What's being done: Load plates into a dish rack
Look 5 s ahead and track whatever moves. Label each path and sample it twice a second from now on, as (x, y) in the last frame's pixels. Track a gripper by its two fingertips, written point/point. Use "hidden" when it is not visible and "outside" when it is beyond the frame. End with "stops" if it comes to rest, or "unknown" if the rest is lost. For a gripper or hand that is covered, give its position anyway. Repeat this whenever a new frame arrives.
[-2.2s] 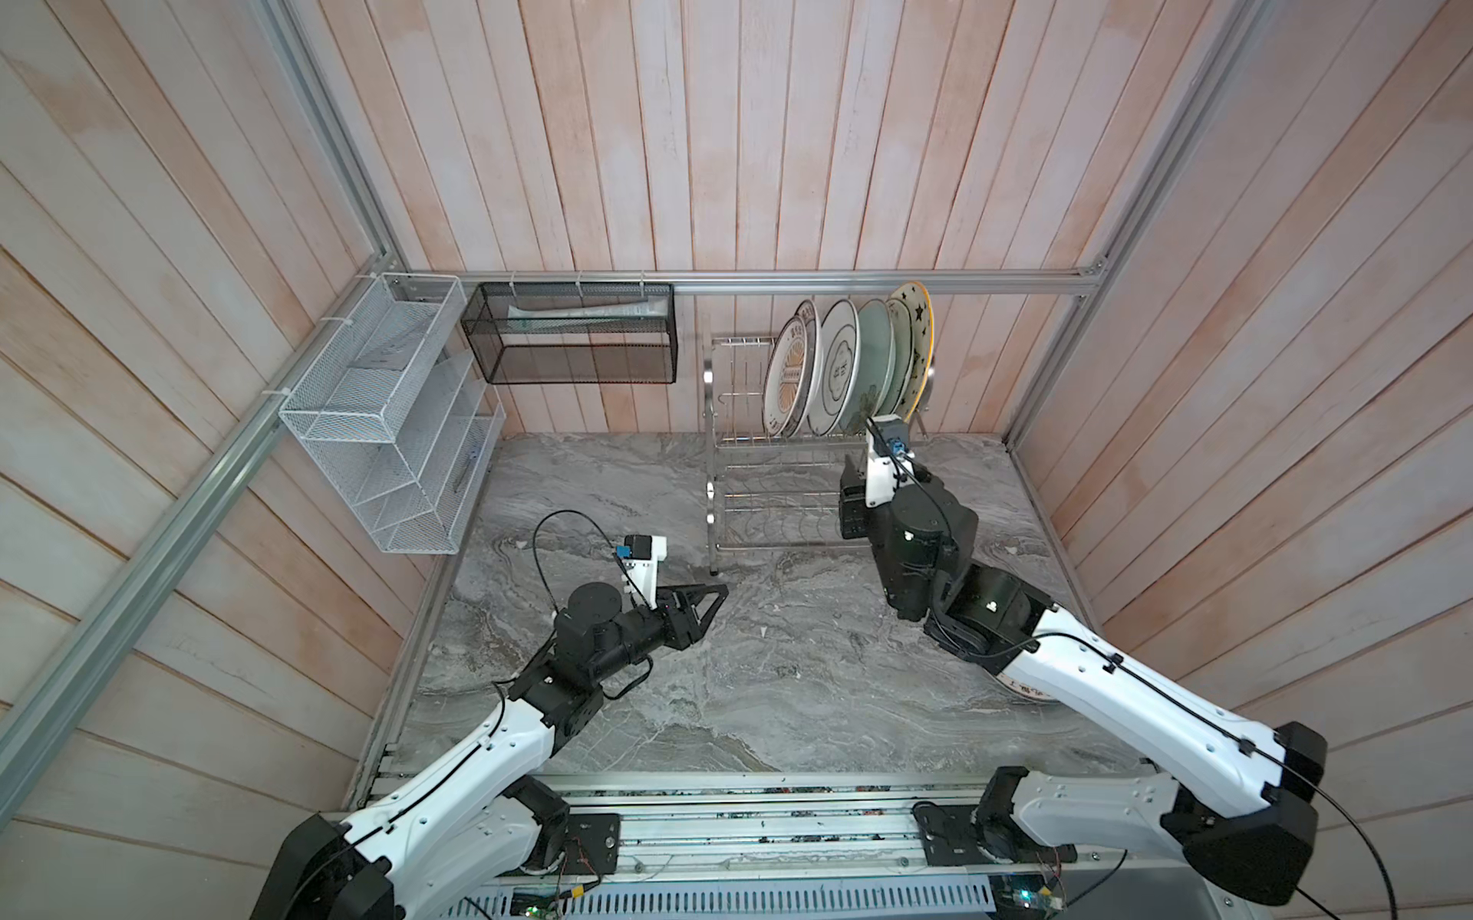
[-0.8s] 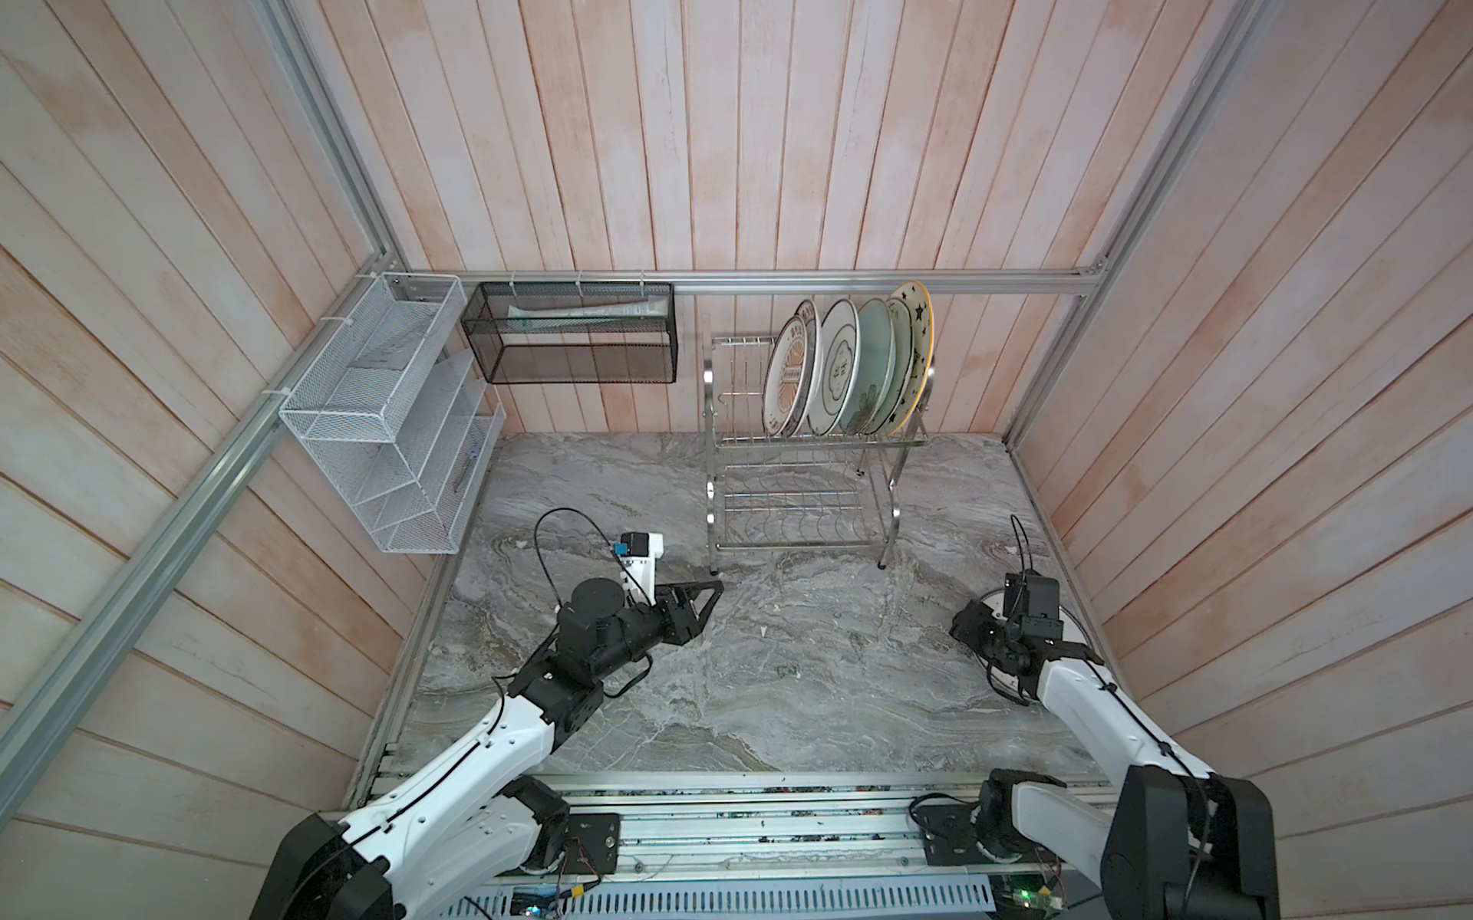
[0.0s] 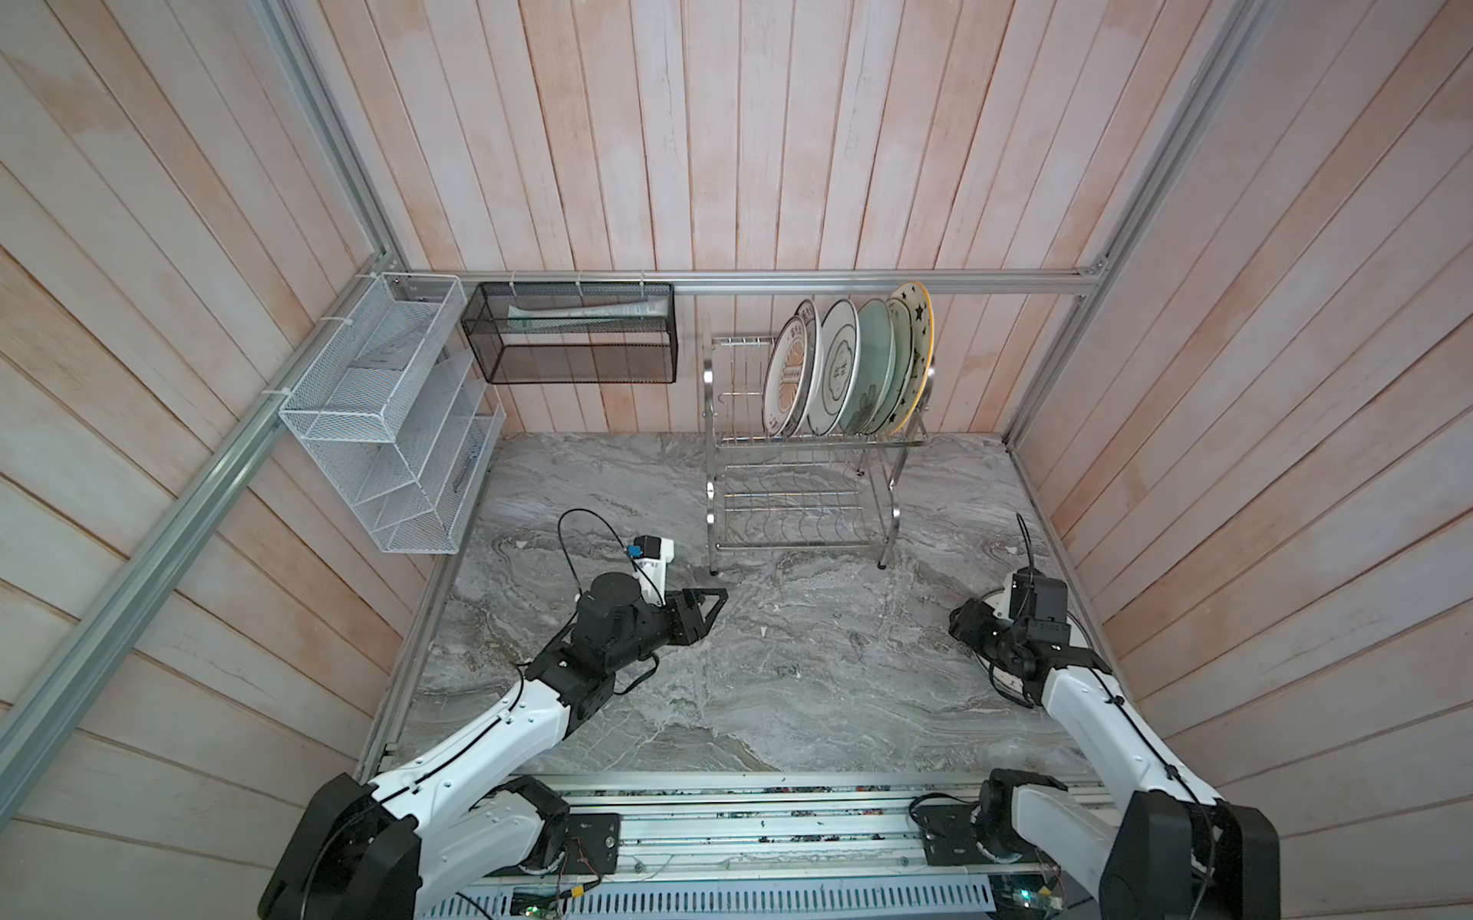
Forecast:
white plate with orange sunburst: (1031, 644) (1015, 644) (974, 644) (938, 644) (915, 643) (892, 642) (878, 641) (866, 638) (831, 632) (817, 629) (809, 628)
robot's left gripper: (705, 595)/(726, 594) (708, 595)/(729, 593) (716, 599)/(736, 596) (729, 608)/(749, 605) (745, 630)/(765, 627) (766, 628)/(785, 624) (761, 631)/(780, 627) (751, 621)/(770, 617) (752, 630)/(771, 625) stops
robot's right gripper: (954, 616)/(981, 634) (949, 627)/(975, 646) (916, 621)/(939, 637) (842, 627)/(863, 640) (813, 603)/(834, 613) (937, 600)/(960, 620) (921, 638)/(939, 656) (909, 638)/(922, 650) (875, 640)/(885, 648) (856, 637)/(865, 643) (852, 636)/(860, 643)

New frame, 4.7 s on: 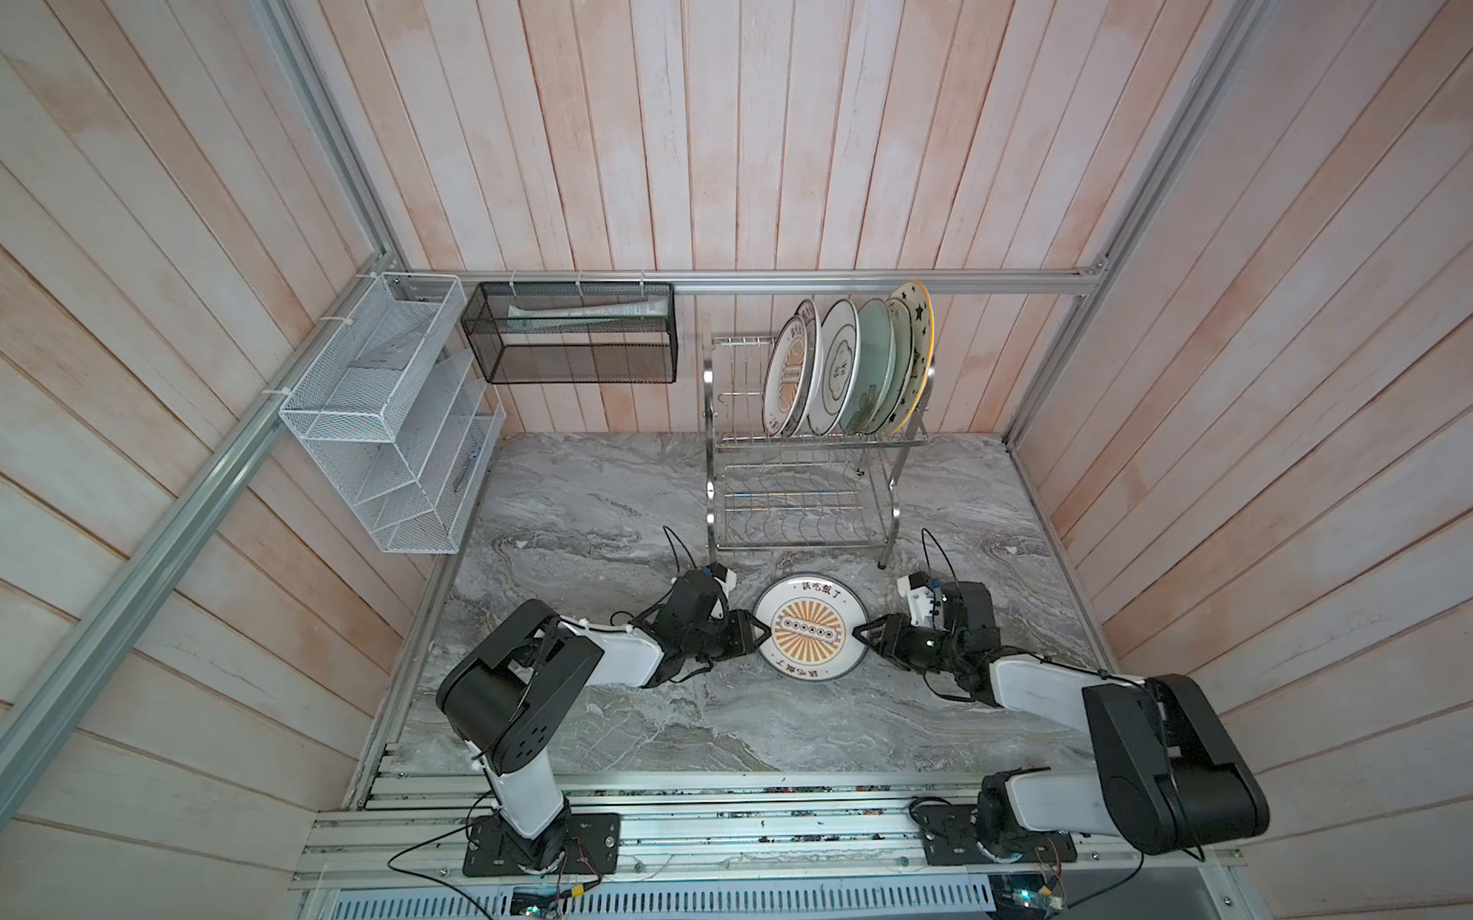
white plate with orange sunburst: (810, 628) (808, 628) (815, 626) (815, 623) (816, 621) (817, 619) (822, 614) (827, 593) (818, 542) (802, 402) (781, 308)
robot's left gripper: (755, 637)/(770, 632) (759, 639)/(765, 637) (767, 630)/(768, 629) (767, 627)/(768, 627) (769, 627)/(770, 626) (769, 624)/(770, 624) (762, 618)/(772, 613) (707, 589)/(719, 584) (700, 589)/(713, 585) (694, 591)/(707, 587) (684, 599)/(697, 596)
robot's right gripper: (855, 633)/(864, 639) (851, 636)/(859, 642) (849, 639)/(856, 646) (848, 630)/(856, 637) (851, 621)/(856, 625) (850, 617)/(851, 618) (856, 609)/(858, 610) (867, 591)/(868, 591) (861, 536)/(862, 535) (847, 404)/(849, 403) (818, 311)/(822, 311)

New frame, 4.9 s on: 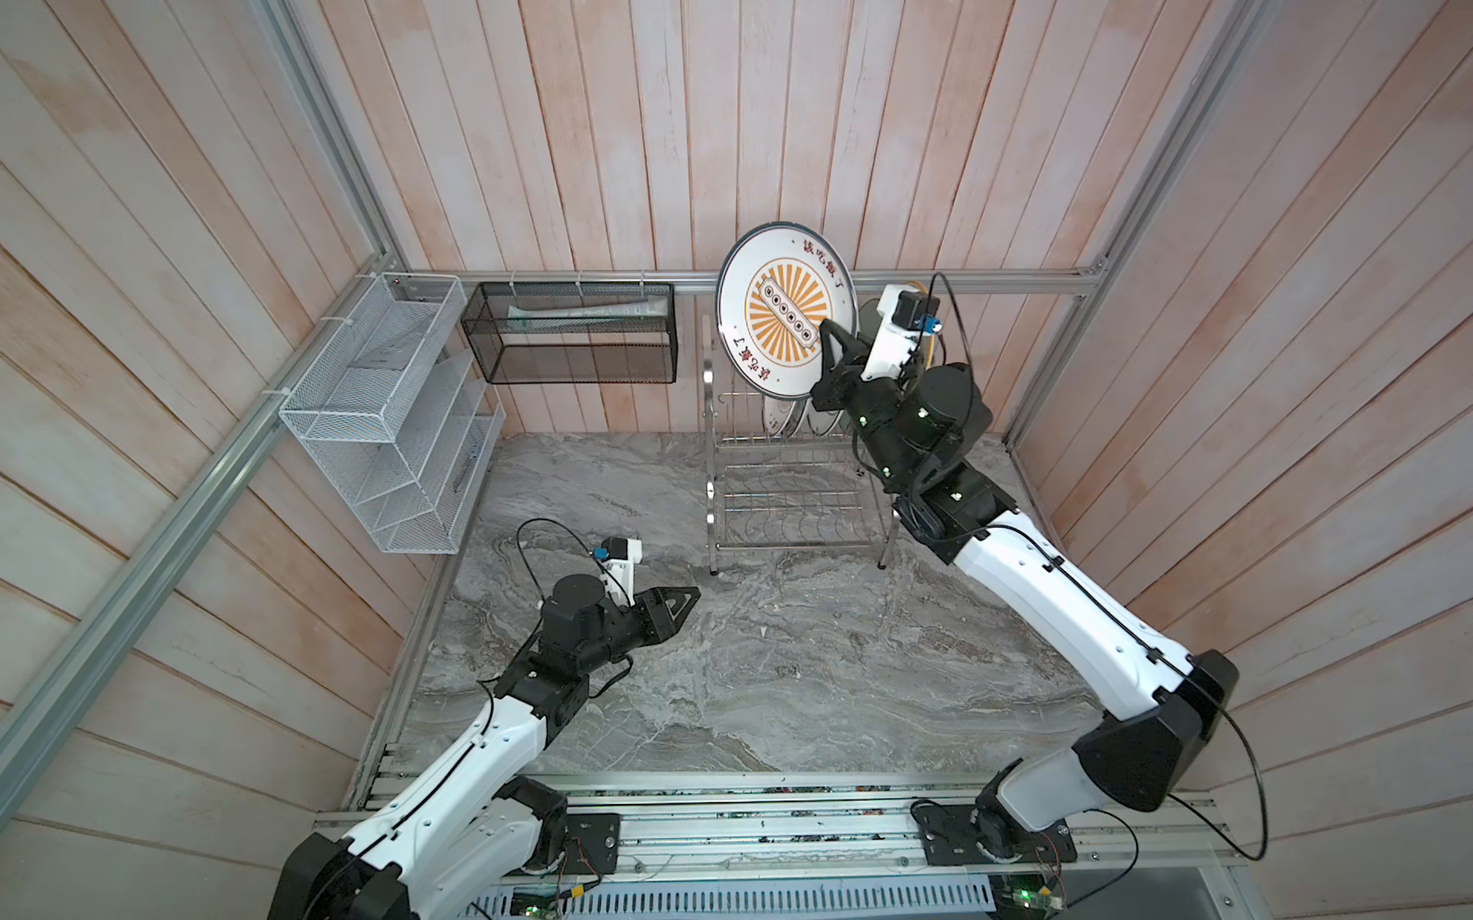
white plate with orange sunburst: (785, 310) (765, 296) (753, 307) (747, 337) (743, 357) (743, 363) stops
robot's right gripper: (824, 323)/(828, 323) (785, 282)/(789, 283) (773, 315)/(777, 316) (765, 334)/(769, 335) (757, 357)/(761, 358) (761, 362)/(765, 362) (755, 370)/(759, 370) (748, 368)/(763, 370) (743, 355)/(768, 357) (757, 331)/(788, 333) (785, 347)/(825, 348)

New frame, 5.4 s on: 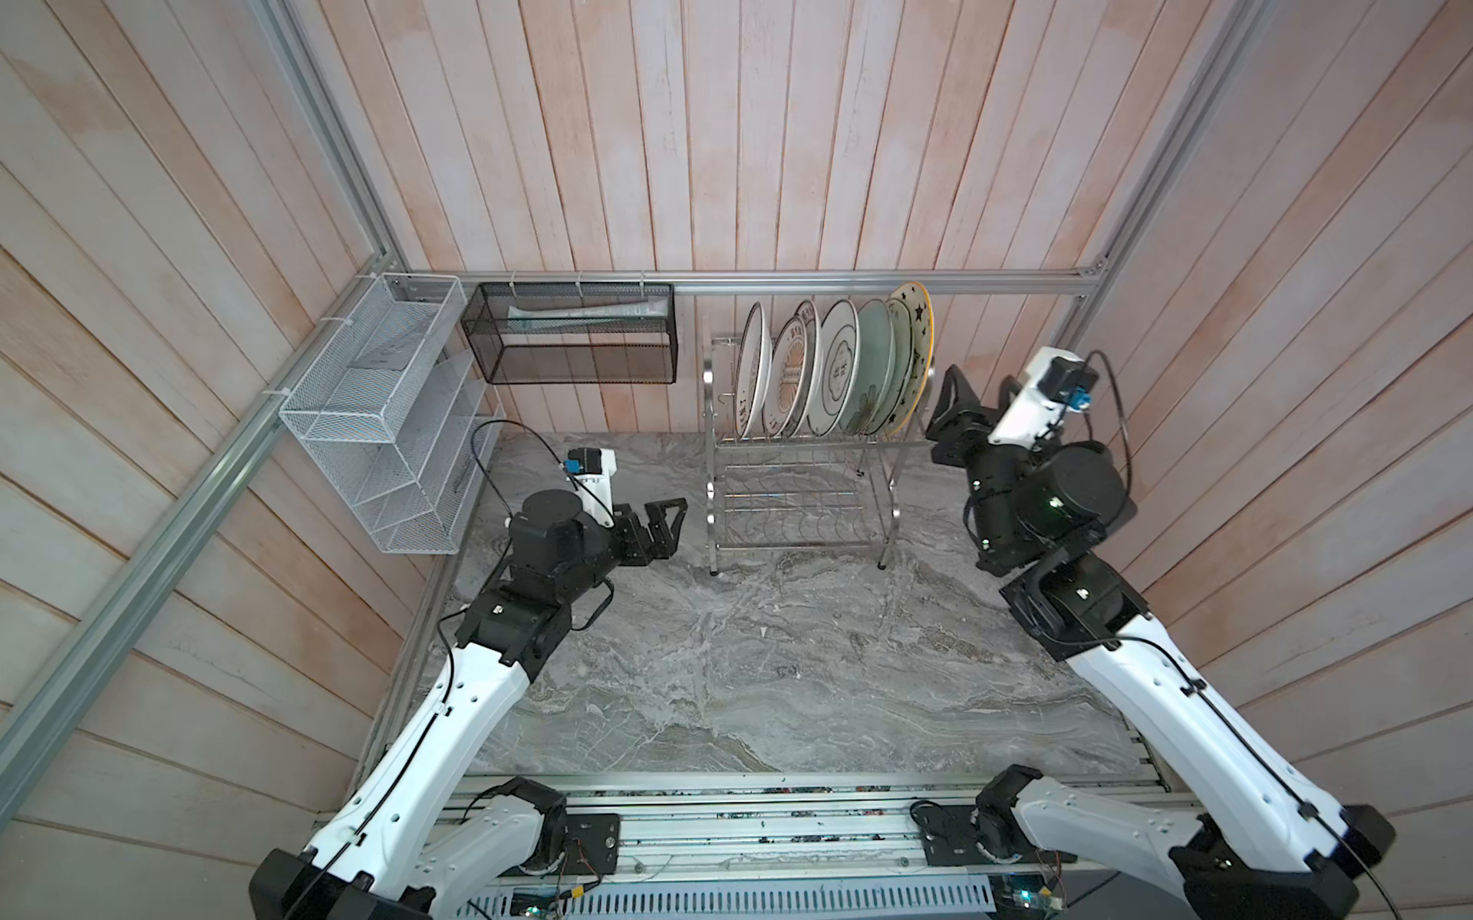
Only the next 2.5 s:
robot's left gripper: (632, 508)/(683, 504) (585, 490)/(642, 479) (539, 560)/(598, 557) (525, 569)/(580, 561) (541, 558)/(595, 556) (546, 558)/(599, 556)
robot's right gripper: (947, 368)/(999, 378) (1023, 459)/(1096, 486) (1012, 524)/(1076, 548) (990, 542)/(1050, 561) (994, 544)/(1055, 563) (977, 558)/(1034, 575)

